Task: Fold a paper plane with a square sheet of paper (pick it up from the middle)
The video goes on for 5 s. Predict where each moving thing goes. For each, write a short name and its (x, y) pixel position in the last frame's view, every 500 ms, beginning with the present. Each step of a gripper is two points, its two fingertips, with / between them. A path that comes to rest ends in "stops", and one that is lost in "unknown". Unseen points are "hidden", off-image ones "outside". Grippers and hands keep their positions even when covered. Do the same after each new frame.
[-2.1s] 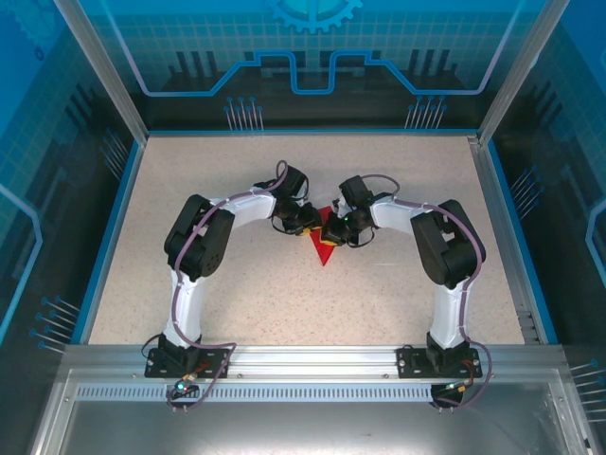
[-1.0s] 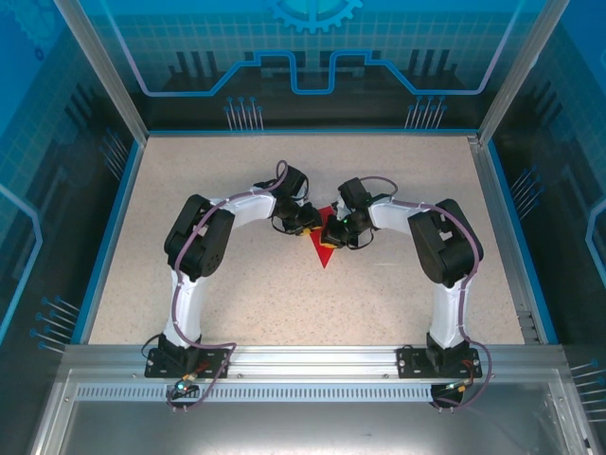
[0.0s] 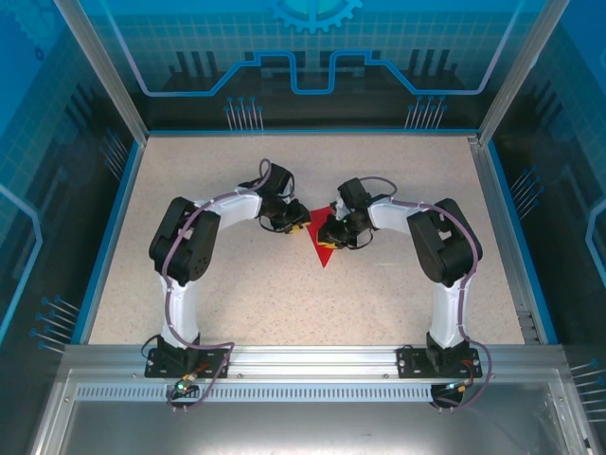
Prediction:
robot's left gripper: (301, 228)/(308, 224) (299, 226)/(306, 222) (305, 229)/(309, 226) (317, 237)/(318, 236) (315, 243)/(315, 243) stops
robot's right gripper: (319, 243)/(323, 245) (314, 241)/(323, 245) (321, 244)/(322, 244) (322, 244)/(322, 244) (322, 244)/(322, 244) (322, 244)/(322, 244) (323, 251)/(323, 251) (322, 259)/(322, 259) (321, 260)/(321, 260) (321, 263)/(321, 263) (321, 268)/(321, 268)

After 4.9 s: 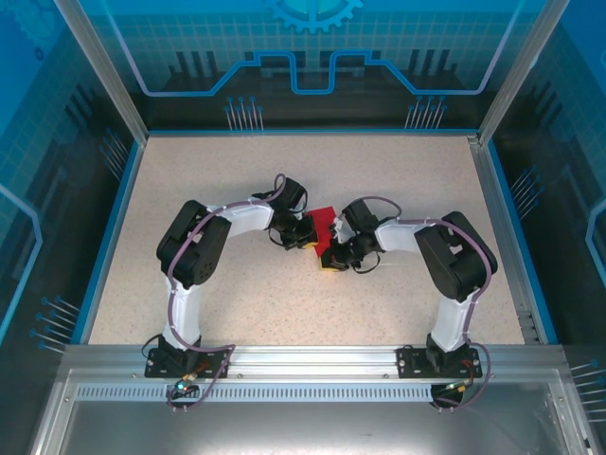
robot's left gripper: (314, 245)/(314, 245) (314, 245)/(315, 245) (314, 245)/(314, 245) (314, 245)/(314, 245) (314, 245)/(314, 245) (314, 245)/(314, 244) (314, 244)/(314, 244) (315, 235)/(315, 235) (314, 237)/(316, 237) (322, 255)/(322, 254) (321, 254)/(321, 254)
robot's right gripper: (321, 268)/(321, 268) (325, 249)/(325, 249) (326, 252)/(326, 252) (330, 241)/(330, 241) (335, 233)/(335, 233) (340, 231)/(340, 231) (332, 225)/(332, 225) (327, 238)/(327, 238) stops

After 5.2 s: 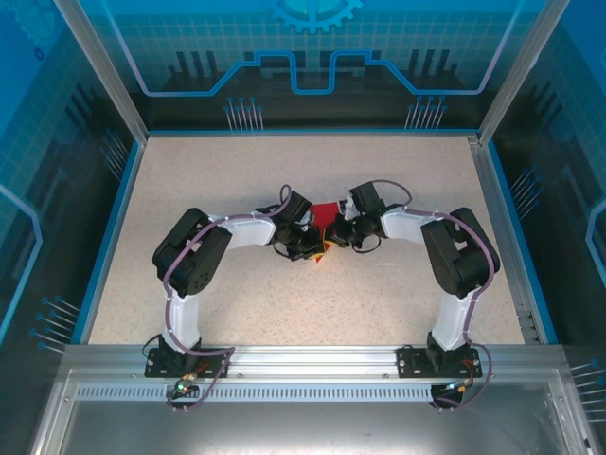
robot's left gripper: (321, 254)/(321, 254) (321, 254)/(321, 254) (321, 254)/(321, 254) (321, 254)/(321, 254) (321, 255)/(321, 255) (320, 256)/(320, 256) (313, 266)/(313, 266) (318, 230)/(325, 228) (321, 234)/(324, 233) (316, 235)/(317, 235) (316, 234)/(316, 234)
robot's right gripper: (324, 240)/(324, 240) (326, 244)/(326, 244) (342, 229)/(342, 229) (343, 226)/(343, 226) (328, 238)/(328, 238) (329, 238)/(329, 238) (328, 237)/(328, 237) (340, 203)/(350, 209) (342, 216)/(351, 222) (338, 222)/(348, 229) (331, 226)/(340, 232)

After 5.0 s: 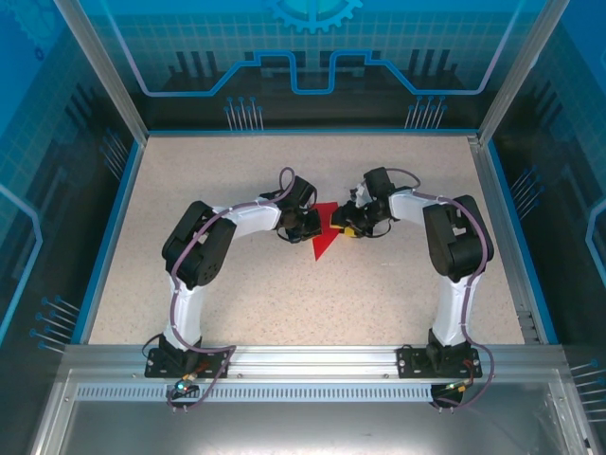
red folded paper: (324, 226) (324, 226) (324, 226) (325, 228) (327, 230) (328, 232) (328, 234) stops
robot's left gripper: (316, 234)/(316, 234) (316, 234)/(316, 234) (314, 235)/(317, 234) (304, 218)/(318, 213) (287, 232)/(310, 227) (308, 236)/(326, 246) (311, 239)/(323, 248) (315, 243)/(323, 249) (320, 244)/(322, 246) stops
robot's right gripper: (331, 226)/(340, 232) (330, 230)/(334, 232) (331, 229)/(331, 229) (339, 215)/(339, 215) (330, 224)/(330, 224) (331, 230)/(331, 230) (333, 236)/(333, 236) (331, 231)/(331, 231) (328, 230)/(333, 235) (335, 226)/(347, 236) (327, 227)/(336, 233)

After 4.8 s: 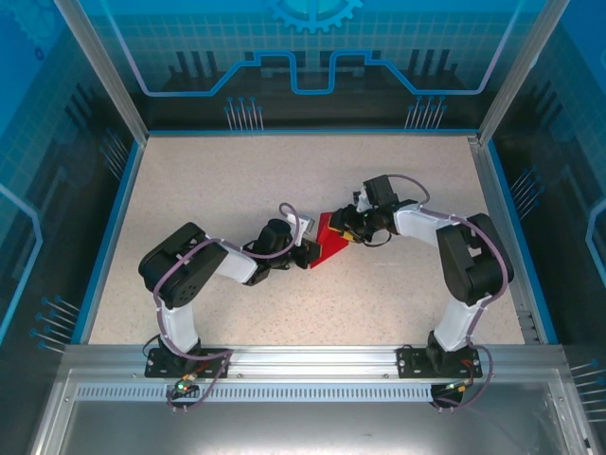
robot's left gripper: (319, 247)/(321, 248) (318, 249)/(321, 250) (315, 250)/(321, 250) (317, 256)/(318, 256) (316, 251)/(322, 251) (317, 248)/(322, 247) (319, 248)/(321, 248) (319, 247)/(320, 247) (318, 248)/(320, 247) (318, 247)/(322, 245) (305, 245)/(310, 242)

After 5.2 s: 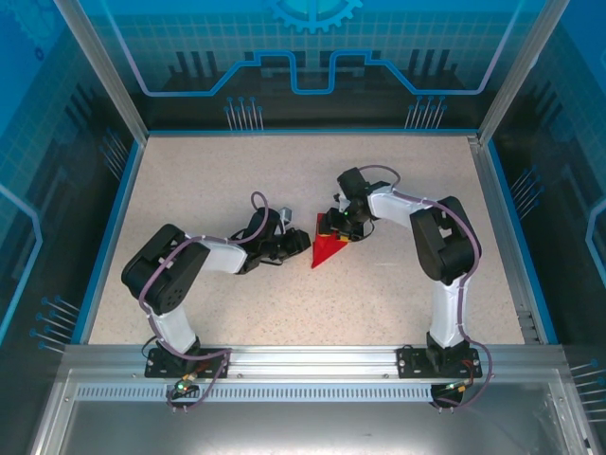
robot's left gripper: (306, 244)/(310, 242) (316, 242)/(318, 242) (318, 246)/(319, 246) (318, 250)/(319, 250) (317, 251)/(317, 250) (316, 249)/(317, 249) (316, 237)/(317, 237) (318, 239)/(318, 239) (320, 244)/(320, 244) stops

